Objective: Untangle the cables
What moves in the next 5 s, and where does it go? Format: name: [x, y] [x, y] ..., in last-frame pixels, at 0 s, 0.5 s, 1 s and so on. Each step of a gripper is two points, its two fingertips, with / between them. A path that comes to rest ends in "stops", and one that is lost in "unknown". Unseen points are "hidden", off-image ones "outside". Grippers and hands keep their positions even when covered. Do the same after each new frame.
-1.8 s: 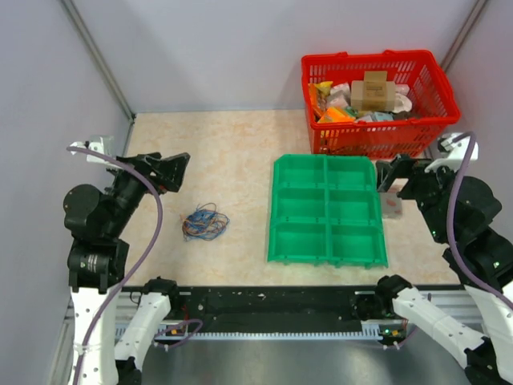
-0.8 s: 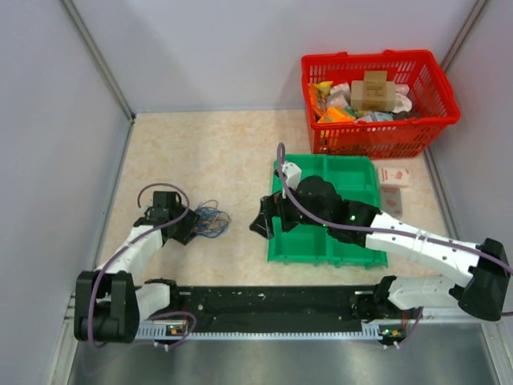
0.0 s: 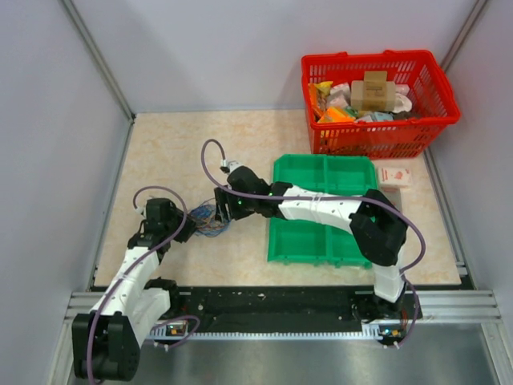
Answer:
tangled bundle of cables: [208, 220] [209, 220] [208, 220] [209, 218] [213, 214] [228, 216] [241, 226] [246, 229] [246, 228] [245, 227] [243, 222]
yellow cable: [207, 221] [209, 220] [209, 220] [211, 218] [223, 197] [261, 182] [278, 187] [281, 190] [278, 185] [275, 178] [283, 164]
blue cable: [208, 218] [210, 218] [209, 218] [210, 217] [215, 213] [230, 215] [244, 226] [247, 229] [247, 228] [247, 227] [244, 223]
blue cable: [210, 221] [212, 221] [211, 221] [212, 220] [216, 216] [233, 218] [247, 231] [251, 234] [250, 233] [250, 233] [247, 229]
robot's left gripper: [196, 227]/[200, 220] [195, 231]/[203, 218] [197, 232]/[205, 220] [198, 228]/[204, 219] [197, 221]/[200, 215] [191, 223]/[194, 217] [200, 211]/[206, 203] [230, 213]/[242, 212] [231, 227]/[245, 227] [230, 230]/[248, 231] [225, 223]/[225, 223]
robot's right gripper: [216, 218]/[231, 213] [215, 206]/[223, 205] [217, 218]/[221, 217] [221, 218]/[221, 218] [258, 153]/[258, 153] [331, 110]/[331, 110] [331, 93]/[331, 93] [308, 108]/[308, 108] [314, 105]/[314, 105] [316, 104]/[316, 104] [352, 79]/[352, 79]

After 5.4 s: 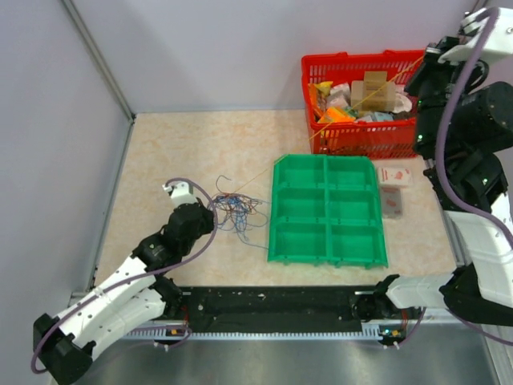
tangled bundle of cables: [238, 212] [204, 216] [180, 214] [180, 213] [187, 211] [188, 211] [188, 211] [189, 211] [190, 210] [192, 209] [199, 209]
yellow cable: [311, 139] [344, 104] [394, 111] [409, 123] [389, 134] [397, 142] [371, 156] [363, 169] [370, 178] [359, 195] [353, 203]
blue cable: [239, 213] [209, 213] [187, 211] [186, 210] [190, 208] [191, 207] [191, 207] [191, 207] [191, 206] [194, 205] [201, 205]
blue cable: [242, 221] [210, 221] [186, 218] [186, 216] [192, 215] [193, 214] [193, 214] [193, 214] [194, 214] [197, 213] [204, 213]
robot's left gripper: [212, 213]/[212, 213] [174, 216]/[174, 216] [155, 225]/[155, 225] [164, 213]/[164, 213] [171, 208]/[171, 208] [172, 207]/[172, 207] [172, 206]/[172, 206] [173, 206]/[173, 206] [174, 206]/[174, 206] [177, 204]/[177, 204] [186, 204]/[186, 204]
robot's right gripper: [435, 42]/[435, 42] [463, 24]/[463, 24] outside [476, 1]/[476, 1] [450, 16]/[450, 16] [445, 18]/[445, 18] [413, 35]/[413, 35] [419, 78]/[419, 78] [435, 87]/[435, 87] [385, 155]/[385, 155] [345, 154]/[345, 154]

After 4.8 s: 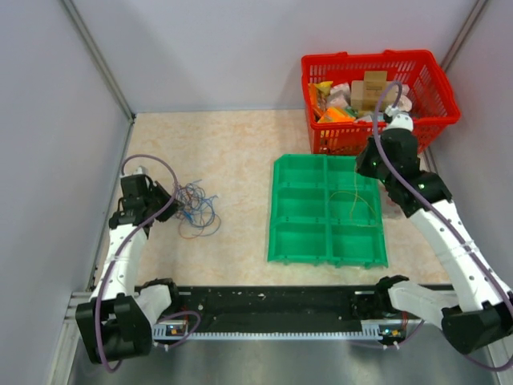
tangled bundle of cables: [196, 209] [201, 210] [204, 212] stops
yellow cable: [356, 203] [355, 208] [358, 217] [360, 214] [359, 214] [356, 210] [351, 205] [348, 202] [347, 201] stops
blue cable: [197, 205] [203, 206] [207, 207] stops
blue cable: [200, 213] [206, 214] [210, 216] stops
robot's left gripper: [183, 205]/[183, 205] [187, 204]/[187, 204] [189, 204]/[196, 198] [244, 196]/[259, 200] [335, 202]/[349, 215] [358, 194]/[358, 194] [347, 186]/[347, 186] [345, 200]/[348, 202] [320, 193]/[337, 201] [201, 194]/[224, 187] [172, 203]/[196, 190]
robot's right gripper: [359, 158]/[359, 158] [345, 154]/[345, 154] [353, 187]/[353, 187] [354, 180]/[354, 180] [352, 172]/[352, 172] [361, 168]/[361, 168] [366, 197]/[366, 197] [361, 205]/[361, 205] [355, 203]/[355, 203] [341, 199]/[360, 205] [312, 175]/[336, 175]

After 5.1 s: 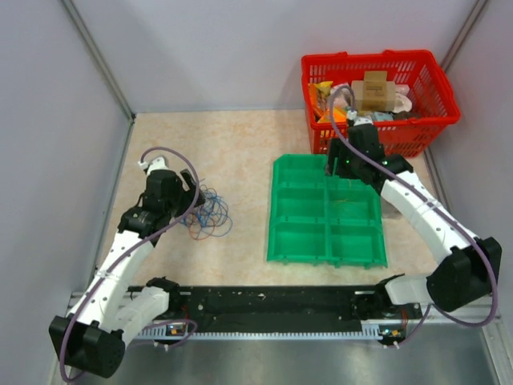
robot's left gripper: [179, 205]/[202, 194] [191, 204]/[213, 195] [193, 202]/[214, 193] [194, 202]/[216, 193] [172, 202]/[197, 189] [178, 203]/[201, 191] [183, 203]/[206, 192] [185, 202]/[208, 191] [189, 202]/[211, 192] [189, 202]/[212, 192] [175, 202]/[198, 189]
robot's right gripper: [327, 168]/[346, 170] [344, 183]/[350, 183] [342, 201]/[342, 201] [335, 208]/[339, 208] [329, 188]/[348, 186] [345, 184]/[352, 184] [338, 184]/[339, 184] [345, 197]/[345, 197] [344, 211]/[344, 211] [349, 207]/[356, 209] [319, 177]/[335, 175]

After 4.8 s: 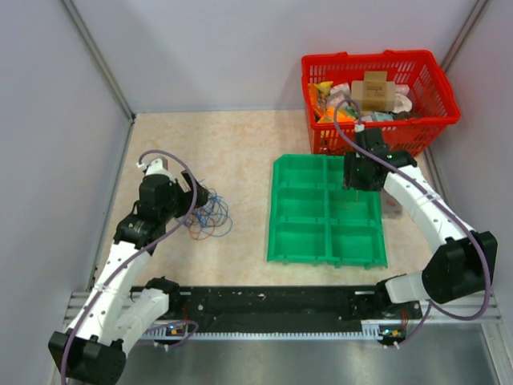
blue cable: [208, 208] [208, 208] [209, 206] [212, 197] [239, 178] [279, 170] [298, 183] [295, 206] stops
robot's left gripper: [182, 202]/[206, 191] [166, 205]/[183, 189] [189, 210]/[205, 195] [196, 203]/[200, 200] [186, 205]/[186, 205] [186, 204]/[186, 204] [194, 200]/[194, 200] [193, 197]/[193, 197] stops
robot's right gripper: [346, 187]/[363, 188] [237, 178]/[248, 176] [213, 201]/[222, 201] [223, 194]/[223, 194] [282, 96]/[282, 96] [325, 95]/[325, 95] [308, 143]/[308, 143] [302, 194]/[302, 194] [293, 201]/[305, 195] [223, 213]/[234, 203] [231, 233]/[236, 229]

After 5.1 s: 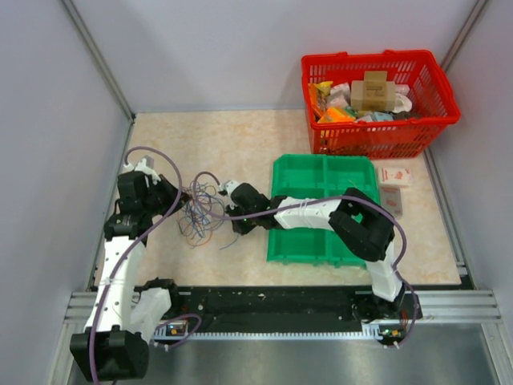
tangled bundle of cables: [200, 214] [188, 217] [186, 218] [184, 219] [184, 220] [185, 221] [187, 223] [187, 225] stops
blue cable: [213, 221] [232, 183] [253, 185] [274, 188] [289, 193] [294, 204] stops
robot's left gripper: [190, 197]/[190, 197] [167, 201]/[167, 201] [158, 205]/[158, 205] [166, 203]/[166, 203] [169, 203]/[169, 203] [173, 203]/[173, 203] [176, 203]/[177, 202] [174, 203]/[180, 198] [163, 212]/[168, 207] [170, 219]/[179, 211] [185, 217]/[199, 203]
robot's right gripper: [234, 229]/[234, 229] [285, 147]/[285, 147] [355, 97]/[355, 97] [318, 139]/[318, 139] [313, 165]/[313, 165] [315, 197]/[315, 197] [299, 198]/[317, 192] [218, 212]/[229, 204] [192, 226]/[197, 220] [193, 224]/[193, 224] [203, 222]/[203, 222]

